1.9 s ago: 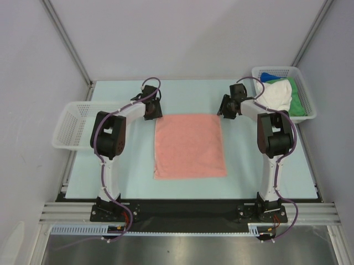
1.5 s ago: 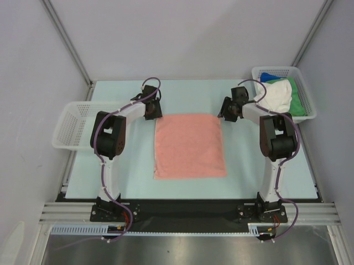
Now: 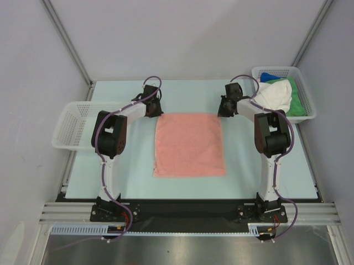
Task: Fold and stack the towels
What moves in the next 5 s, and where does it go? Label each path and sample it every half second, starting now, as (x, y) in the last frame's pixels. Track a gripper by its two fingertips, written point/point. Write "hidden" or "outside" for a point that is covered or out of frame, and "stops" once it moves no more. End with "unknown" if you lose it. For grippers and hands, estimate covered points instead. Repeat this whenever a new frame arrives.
pink towel: (189, 145) (190, 133) (190, 138) (189, 143) (190, 146) (189, 147) (189, 147) (189, 147) (189, 147) (191, 146) (175, 138)
robot's left gripper: (160, 115)/(160, 115) (160, 100)/(160, 100) (157, 109)/(157, 109) (155, 126)/(155, 126) (155, 137)/(155, 137) (152, 144)/(152, 144) (147, 151)/(155, 150) (147, 143)/(159, 141) (151, 151)/(162, 149) (165, 145)/(165, 145) (153, 128)/(153, 128)
robot's right gripper: (220, 115)/(220, 115) (222, 102)/(222, 102) (227, 111)/(227, 111) (227, 127)/(227, 127) (229, 139)/(229, 139) (228, 146)/(228, 146) (225, 153)/(234, 156) (218, 147)/(225, 148) (218, 151)/(223, 153) (218, 150)/(223, 152) (214, 126)/(222, 129)

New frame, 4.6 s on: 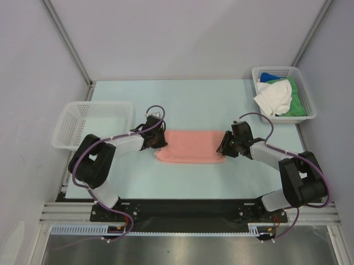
pink towel: (191, 146) (172, 137) (147, 127) (117, 119) (109, 121) (99, 125) (95, 129) stops
white towel: (274, 97) (274, 97) (274, 97) (274, 97) (274, 97) (274, 97) (274, 97) (274, 97) (274, 97) (272, 97) (243, 95)
robot's left gripper: (165, 145)/(165, 145) (152, 126)/(152, 126) (123, 111)/(123, 111) (94, 111)/(94, 111) (81, 112)/(81, 112) (74, 115)/(76, 115) (71, 116)/(86, 111) (135, 106)/(153, 106) (150, 124)/(167, 129) (152, 128)/(168, 133) (151, 127)/(167, 132)
robot's right gripper: (218, 150)/(223, 152) (214, 126)/(222, 128) (211, 130)/(219, 131) (208, 131)/(216, 133) (208, 132)/(216, 133) (206, 134)/(214, 134) (207, 133)/(217, 134) (247, 96)/(259, 102) (269, 108)/(279, 114) (279, 99)/(279, 99) (251, 54)/(251, 54)

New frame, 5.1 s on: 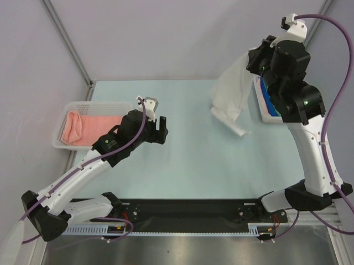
white towel: (232, 95) (215, 139) (215, 141) (213, 141) (198, 138) (188, 135) stops
robot's left gripper: (151, 127)/(167, 131) (166, 137)/(181, 141) (194, 151)/(210, 157) (209, 146)/(225, 153) (181, 141)/(184, 142) (167, 138)/(178, 138) (185, 143)/(196, 146) (186, 144)/(195, 147) (187, 144)/(187, 144) (179, 146)/(179, 146) (173, 143)/(173, 143)
robot's right gripper: (251, 52)/(251, 52) (222, 105)/(222, 105) (232, 133)/(232, 133) (236, 138)/(244, 142) (233, 141)/(233, 142) (229, 141)/(233, 143) (223, 139)/(226, 141) (220, 138)/(225, 140) (217, 137)/(223, 140) (214, 139)/(220, 142) (217, 141)/(218, 141)

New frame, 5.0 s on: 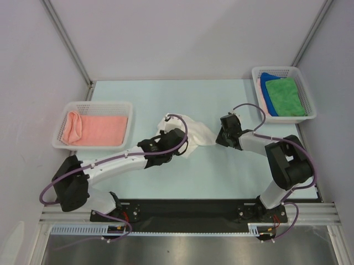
white towel: (186, 135) (189, 130) (190, 110) (193, 104) (197, 101) (183, 110) (186, 110) (189, 113) (188, 129) (188, 132) (188, 133)
robot's left gripper: (172, 142)/(172, 142) (164, 126)/(164, 126) (148, 84)/(148, 84) (131, 54)/(131, 54) (118, 38)/(118, 38) (153, 31)/(153, 31) (160, 52)/(160, 52) (159, 62)/(159, 62) (156, 99)/(156, 99) (154, 126)/(154, 126) (151, 131)/(151, 131)
robot's right gripper: (218, 141)/(218, 141) (223, 108)/(223, 108) (241, 65)/(241, 65) (264, 41)/(264, 41) (280, 29)/(280, 29) (235, 43)/(235, 43) (227, 52)/(227, 52) (228, 65)/(228, 65) (226, 107)/(226, 107) (222, 131)/(222, 131) (219, 138)/(219, 138)

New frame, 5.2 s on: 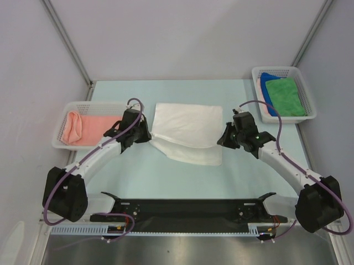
robot's left gripper: (150, 136)/(150, 136) (151, 142)/(151, 142) (149, 146)/(150, 146) (144, 146)/(152, 144) (145, 105)/(158, 103) (154, 108)/(164, 107) (155, 111)/(165, 110) (155, 110)/(164, 109) (158, 108)/(166, 107) (162, 108)/(164, 107) (163, 108)/(164, 108)
robot's right gripper: (219, 143)/(219, 143) (219, 154)/(219, 154) (217, 162)/(217, 162) (216, 158)/(226, 161) (224, 117)/(231, 121) (221, 110)/(228, 113) (221, 114)/(227, 117) (223, 112)/(227, 114) (222, 111)/(228, 114) (221, 112)/(227, 115) (220, 114)/(223, 115)

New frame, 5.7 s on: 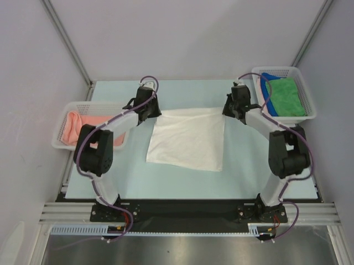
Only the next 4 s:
white towel: (188, 139) (190, 138) (192, 137) (193, 136) (190, 133) (187, 123) (186, 122) (185, 126) (185, 131)
robot's left gripper: (159, 112)/(160, 112) (154, 114)/(154, 114) (139, 112)/(139, 112) (153, 104)/(153, 104) (166, 98)/(166, 98) (160, 89)/(160, 89) (158, 89)/(158, 89) (151, 102)/(151, 102) (146, 116)/(150, 115)
robot's right gripper: (225, 111)/(225, 111) (233, 112)/(233, 112) (250, 108)/(250, 108) (236, 103)/(236, 103) (226, 107)/(226, 107) (223, 98)/(223, 98) (220, 96)/(220, 96) (220, 105)/(220, 105) (221, 119)/(221, 119)

